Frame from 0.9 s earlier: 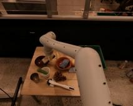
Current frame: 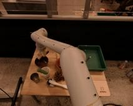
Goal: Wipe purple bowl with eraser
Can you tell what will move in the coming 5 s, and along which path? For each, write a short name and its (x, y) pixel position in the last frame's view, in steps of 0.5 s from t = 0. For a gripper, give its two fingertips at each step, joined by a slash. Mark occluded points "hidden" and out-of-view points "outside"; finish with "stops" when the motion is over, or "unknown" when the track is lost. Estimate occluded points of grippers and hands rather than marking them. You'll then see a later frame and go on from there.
beige block eraser: (40, 56) (38, 59) (38, 61) (42, 60) (42, 58) (41, 58) (40, 60) (40, 62) (43, 60) (42, 58) (38, 59)
robot's right gripper: (43, 56)/(42, 55) (41, 58)/(39, 57) (41, 61)/(39, 60) (46, 60)/(45, 59) (46, 57)/(45, 55) (42, 56)/(41, 55) (40, 60)/(38, 58) (44, 62)/(42, 61) (47, 60)/(46, 59) (46, 57)/(44, 56) (42, 57)/(40, 56)

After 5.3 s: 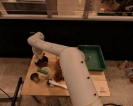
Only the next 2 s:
beige block eraser: (36, 59) (39, 61) (42, 62) (43, 61) (42, 60)
robot's right gripper: (40, 58)/(38, 57) (42, 61)/(41, 60) (46, 61)/(44, 60) (47, 60)/(46, 59) (47, 59)/(45, 57)

